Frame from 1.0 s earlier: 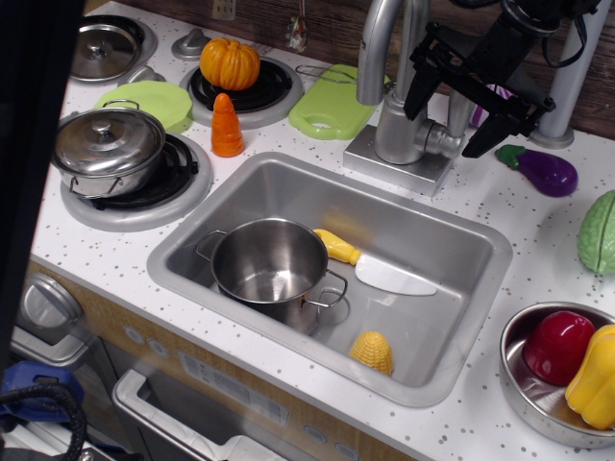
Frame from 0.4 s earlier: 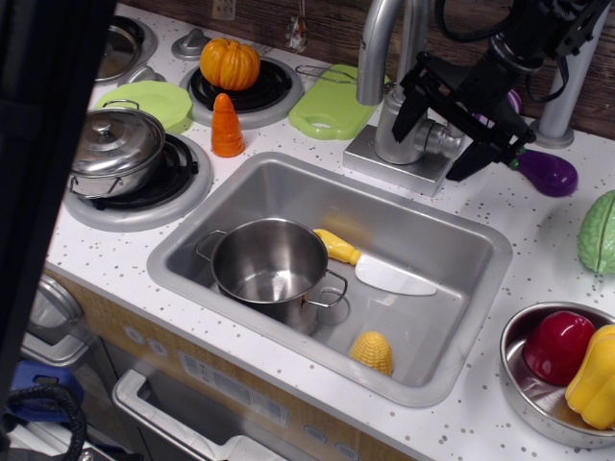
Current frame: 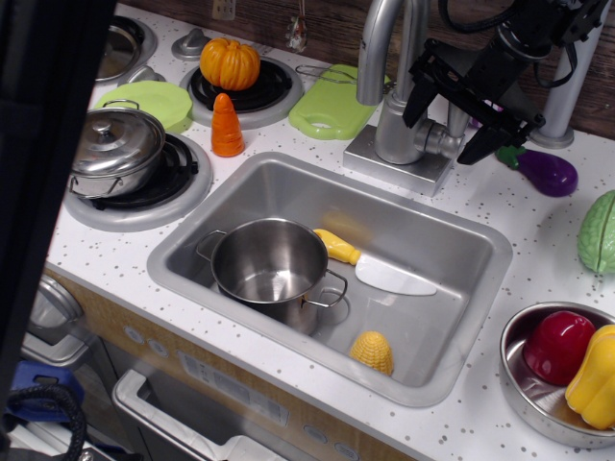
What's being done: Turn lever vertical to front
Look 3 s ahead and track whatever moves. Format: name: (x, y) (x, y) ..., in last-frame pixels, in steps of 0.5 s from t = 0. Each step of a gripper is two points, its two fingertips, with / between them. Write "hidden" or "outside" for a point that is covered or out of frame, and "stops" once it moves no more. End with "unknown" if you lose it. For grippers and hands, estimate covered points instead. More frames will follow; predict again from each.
silver faucet lever: (458, 113) (458, 113) (458, 111) (457, 118) (446, 143) (441, 155) (438, 162)
black robot gripper: (409, 126)/(462, 163) (424, 98)/(476, 133) (438, 96)/(476, 120) (438, 108)/(474, 128) (423, 142)/(458, 160) (418, 158)/(452, 175) (415, 168)/(450, 183)

